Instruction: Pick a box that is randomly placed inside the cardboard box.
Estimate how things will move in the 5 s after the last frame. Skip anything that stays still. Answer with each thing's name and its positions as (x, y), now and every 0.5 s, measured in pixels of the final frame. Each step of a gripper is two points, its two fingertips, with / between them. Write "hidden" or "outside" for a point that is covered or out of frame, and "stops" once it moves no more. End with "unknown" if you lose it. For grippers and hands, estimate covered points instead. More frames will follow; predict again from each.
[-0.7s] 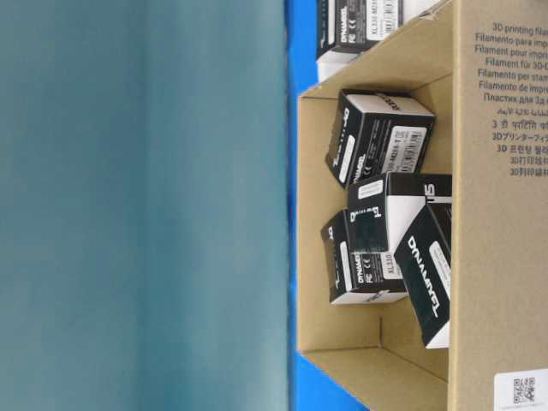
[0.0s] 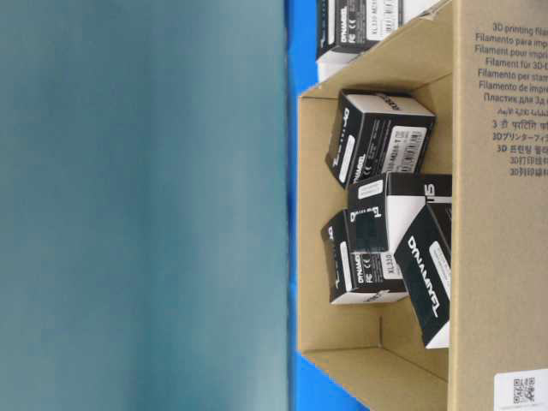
black and white Dynamixel box: (445, 274) (445, 274) (445, 274) (445, 274) (445, 274) (445, 274) (445, 274) (445, 274) (445, 274) (414, 288) (237, 249)
black robot gripper: outside outside (170, 120)/(169, 130) (185, 175)/(183, 187) (160, 218)/(157, 230) (172, 255)/(168, 269) (305, 223)/(273, 289) (416, 223)/(364, 302) (483, 232)/(421, 303) (453, 249)/(403, 310) (261, 216)/(232, 259)

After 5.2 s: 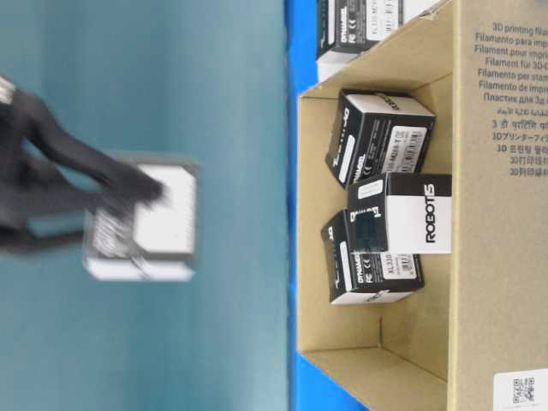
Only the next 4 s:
black and white Dynamixel box: (141, 218) (156, 51) (247, 1) (351, 0) (384, 0) (403, 0) stops
black robot gripper: (163, 190)/(141, 224) (174, 20)/(150, 63) (268, 0)/(243, 1) (370, 0)/(336, 0) (406, 0)/(367, 0) (415, 0)/(364, 2) outside outside outside

